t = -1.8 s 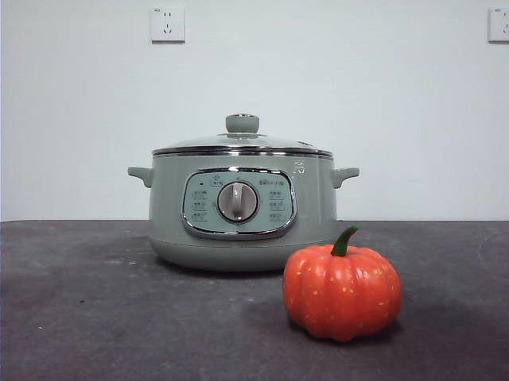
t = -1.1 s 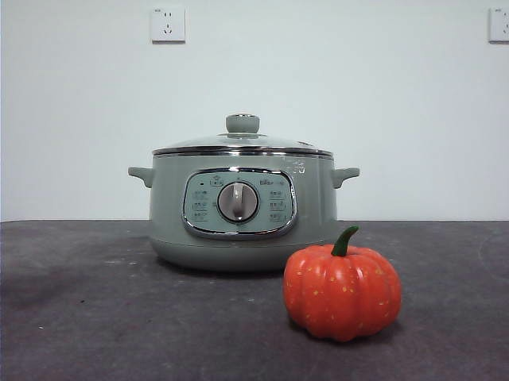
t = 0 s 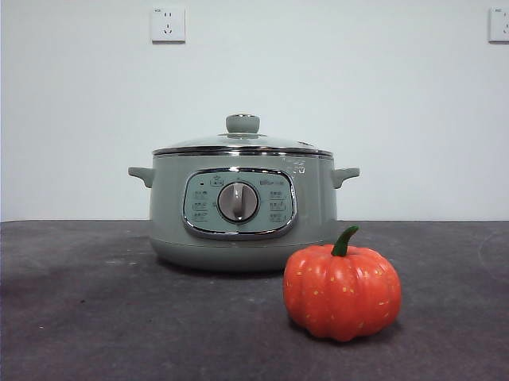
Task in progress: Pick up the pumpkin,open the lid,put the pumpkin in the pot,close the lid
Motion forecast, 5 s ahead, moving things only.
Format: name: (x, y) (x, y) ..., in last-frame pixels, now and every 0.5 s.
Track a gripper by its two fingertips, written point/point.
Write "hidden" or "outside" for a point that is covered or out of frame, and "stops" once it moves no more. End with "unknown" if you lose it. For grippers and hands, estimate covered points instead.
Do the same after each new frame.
orange pumpkin: (342, 289) (342, 289) (342, 289) (342, 289) (345, 289) (348, 207) (416, 37) hidden hidden hidden hidden
left gripper: outside outside outside outside outside outside (150, 31)/(189, 0) (196, 99)/(242, 82) (219, 130)/(266, 120) (226, 131)/(260, 127) (227, 126)/(257, 122)
right gripper: outside outside (327, 161)/(396, 188) (300, 251)/(375, 252) (301, 298)/(373, 285) (307, 222)/(381, 211) outside outside outside outside outside

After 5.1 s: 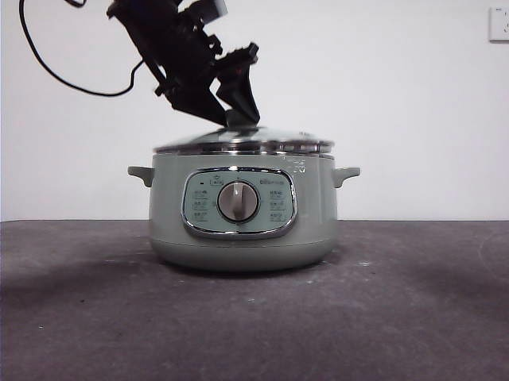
orange pumpkin: hidden (348, 6) (294, 59) hidden hidden hidden hidden hidden hidden hidden hidden
glass pot lid with green knob: (244, 134) (169, 39) hidden hidden hidden (127, 2) (174, 44) (226, 104) (241, 130) (242, 138) (242, 138)
left gripper: (227, 125)/(257, 121) outside outside outside outside outside (189, 44)/(220, 39) (212, 82)/(244, 79) (227, 114)/(258, 112) (227, 130)/(257, 127) (219, 112)/(254, 104)
right gripper: outside (306, 0)/(383, 16) (261, 58)/(323, 66) (225, 157)/(276, 160) (218, 195)/(272, 197) outside outside outside outside outside outside

